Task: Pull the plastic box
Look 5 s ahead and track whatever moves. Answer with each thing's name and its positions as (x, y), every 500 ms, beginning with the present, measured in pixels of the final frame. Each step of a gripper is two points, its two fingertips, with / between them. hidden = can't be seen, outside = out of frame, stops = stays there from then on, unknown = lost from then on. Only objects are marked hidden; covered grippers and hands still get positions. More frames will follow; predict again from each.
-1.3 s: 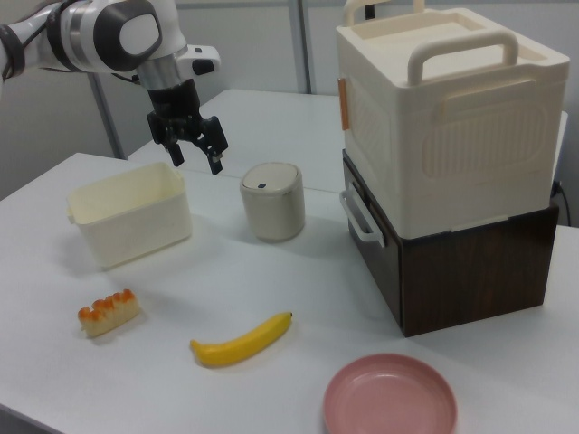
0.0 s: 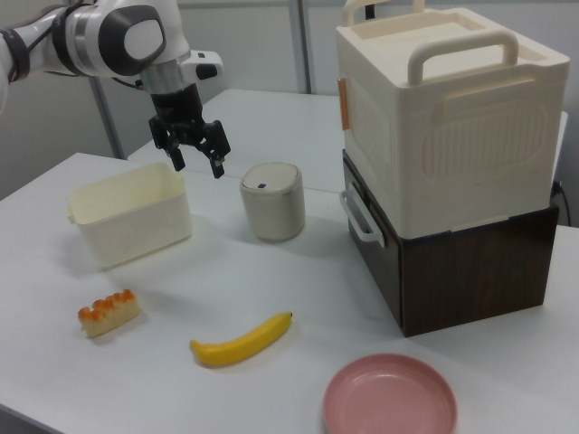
cream plastic box: (132, 214) (132, 214) (132, 214) (132, 214) (132, 214) (132, 214) (132, 214) (132, 214) (131, 213) (136, 220) (139, 224)
black robot gripper: (180, 169)/(219, 176) (180, 171)/(219, 179) (179, 174)/(218, 181) (176, 176)/(216, 182) (162, 180)/(206, 180) (149, 183)/(196, 178) (138, 192)/(184, 184) (127, 202)/(172, 190) (117, 211)/(160, 197) (124, 215)/(167, 200) (133, 198)/(178, 186)

